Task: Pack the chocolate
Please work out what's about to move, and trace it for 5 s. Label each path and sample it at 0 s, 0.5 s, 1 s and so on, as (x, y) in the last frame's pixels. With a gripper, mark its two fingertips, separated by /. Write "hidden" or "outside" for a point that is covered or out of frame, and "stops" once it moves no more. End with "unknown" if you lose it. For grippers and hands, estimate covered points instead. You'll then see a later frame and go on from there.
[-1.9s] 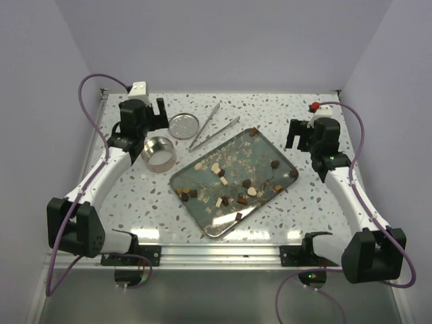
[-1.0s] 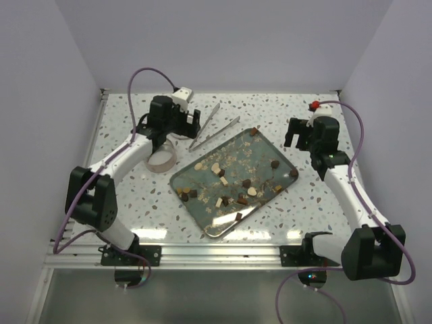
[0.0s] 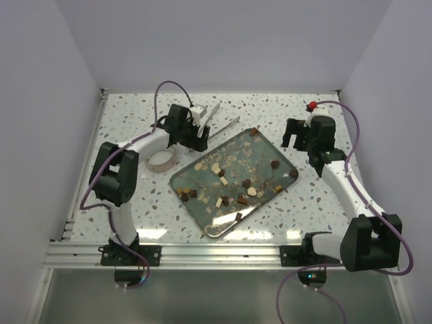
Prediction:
metal tongs: (211, 130) (211, 130) (211, 130) (211, 130) (211, 130) (210, 129) (208, 130) (206, 127) (204, 126) (204, 156) (203, 187)
robot's left gripper: (190, 141)/(207, 148) (190, 142)/(207, 149) (193, 138)/(210, 145) (196, 134)/(211, 141) (200, 133)/(213, 139) (200, 133)/(212, 139) (202, 135)/(209, 140) (198, 134)/(206, 138) (197, 122)/(205, 126) (190, 150)/(199, 154) (194, 188)/(203, 192)
robot's right gripper: (284, 137)/(307, 139) (283, 134)/(306, 136) (283, 133)/(306, 135) (283, 132)/(306, 134) (282, 131)/(305, 133) (282, 131)/(305, 133) (282, 131)/(305, 133) (280, 130)/(302, 132) (280, 129)/(302, 131) (284, 129)/(307, 131) (288, 150)/(312, 152)

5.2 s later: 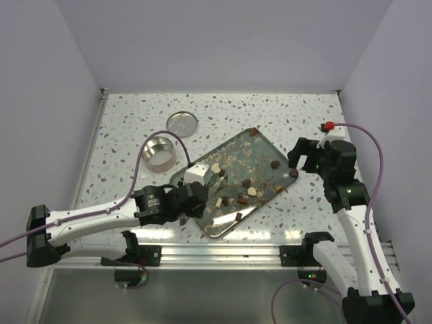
metal tongs: (203, 198) (205, 209) (210, 208) (211, 205) (210, 193) (198, 175) (165, 158) (156, 165) (161, 167) (179, 173) (196, 188)
white rectangular chocolate: (224, 181) (224, 181) (224, 181) (223, 180) (222, 167) (220, 157) hidden hidden hidden hidden hidden
robot's left gripper: (195, 201)/(205, 205) (197, 212)/(208, 214) (201, 212)/(213, 215) (203, 207)/(214, 209) (206, 209)/(211, 210) (201, 182)/(206, 182) (155, 158)/(161, 157) (152, 172)/(159, 171) (149, 173)/(160, 172) (164, 175)/(174, 176) (192, 194)/(201, 198)
robot's right gripper: (289, 153)/(313, 155) (288, 159)/(312, 161) (289, 161)/(313, 163) (287, 162)/(311, 163) (287, 163)/(311, 165) (286, 163)/(309, 165) (283, 162)/(306, 164) (282, 160)/(304, 163) (282, 160)/(305, 162) (283, 161)/(305, 163) (284, 164)/(307, 166)

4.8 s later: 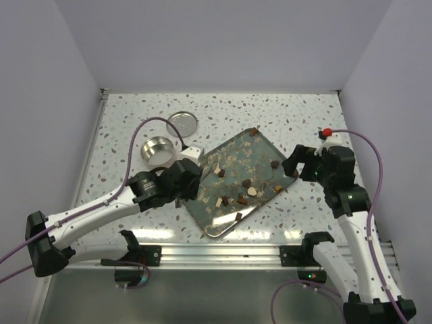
metal tongs: (197, 181) (195, 195) (197, 195) (199, 193) (201, 191) (203, 188) (204, 185) (203, 178) (181, 170) (161, 168) (152, 167)
white square chocolate: (217, 171) (217, 171) (217, 171) (218, 169) (219, 167) (219, 165) (219, 164) (218, 158) (193, 148) (170, 151) (161, 157)
robot's left gripper: (188, 184)/(197, 187) (187, 200)/(196, 203) (191, 201)/(200, 205) (192, 194)/(200, 197) (196, 193)/(204, 197) (195, 189)/(203, 192) (199, 187)/(205, 189) (196, 184)/(202, 187) (181, 175)/(187, 176) (151, 172)/(157, 172) (145, 173)/(155, 172)

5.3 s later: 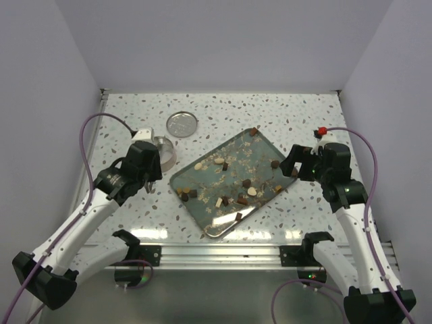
metal tongs: (154, 165) (205, 173) (209, 183) (212, 184) (212, 183) (208, 173) (174, 157) (152, 156) (151, 164) (164, 163) (195, 163)
dark square chocolate: (225, 167) (225, 167) (225, 167) (225, 166) (225, 164) (219, 152) (181, 134) (158, 134) (164, 148) (169, 151) hidden
robot's left gripper: (149, 169)/(159, 168) (201, 176)/(210, 179) (202, 186)/(211, 189) (206, 188)/(215, 191) (207, 186)/(214, 189) (204, 177)/(209, 179) (171, 154)/(176, 154) (148, 164)/(154, 163) (146, 169)/(155, 167) (151, 161)/(158, 160) (199, 173)/(207, 175)

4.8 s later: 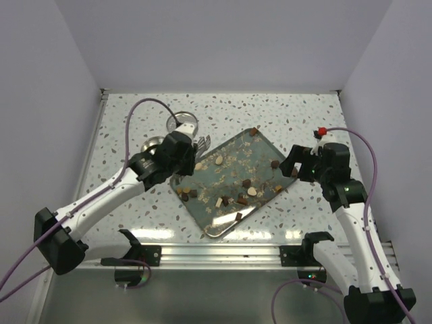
metal tongs: (191, 160) (204, 169) (206, 173) (207, 175) (206, 173) (188, 160) (165, 167) (159, 168) (179, 167) (224, 189) (220, 202)
white oval chocolate: (219, 160) (219, 160) hidden hidden hidden (202, 137) hidden (168, 156) hidden (167, 156) (167, 156)
robot's left gripper: (187, 163)/(195, 165) (202, 174)/(209, 177) (200, 175)/(209, 178) (200, 177)/(209, 180) (203, 177)/(208, 179) (178, 161)/(183, 161) (157, 173)/(163, 173) (152, 174)/(161, 173) (173, 166)/(182, 167) (218, 194)/(226, 199) (213, 203)/(220, 209)

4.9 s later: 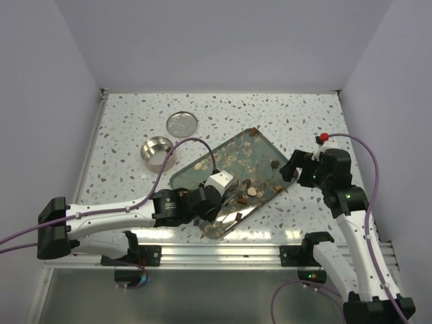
metal tongs: (220, 202) (223, 202) (226, 201) (224, 195) (218, 185) (193, 164) (154, 158) (153, 165) (151, 166) (163, 165) (214, 196)
dark heart-shaped chocolate: (246, 183) (246, 183) (247, 182) (243, 176) (237, 166) (205, 143) (157, 133) (155, 141) hidden hidden (151, 160)
robot's left gripper: (213, 203)/(220, 209) (215, 205)/(222, 211) (218, 204)/(225, 210) (220, 200)/(227, 206) (214, 189)/(220, 192) (191, 171)/(198, 173) (148, 162)/(156, 161) (147, 169)/(155, 168) (146, 170)/(155, 169) (153, 168)/(162, 168) (212, 199)/(219, 204)

